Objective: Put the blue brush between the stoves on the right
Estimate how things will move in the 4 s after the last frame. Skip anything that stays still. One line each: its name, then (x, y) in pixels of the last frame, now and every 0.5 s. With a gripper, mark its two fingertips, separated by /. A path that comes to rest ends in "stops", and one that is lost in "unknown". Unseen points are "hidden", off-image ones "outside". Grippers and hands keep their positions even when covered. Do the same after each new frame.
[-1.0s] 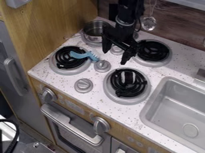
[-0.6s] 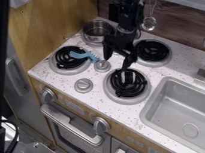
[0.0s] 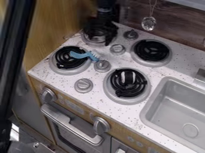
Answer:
blue brush: (85, 56) (85, 56) (84, 55) (83, 58) (95, 58) (121, 57) (135, 56) (129, 60) (124, 64)
black robot gripper: (90, 38)/(107, 45) (85, 47)/(100, 53) (82, 53)/(98, 59) (86, 58)/(97, 64) (98, 57)/(109, 63) (124, 55)/(135, 61) (138, 53)/(150, 60) (130, 52)/(145, 59) (123, 50)/(140, 58)

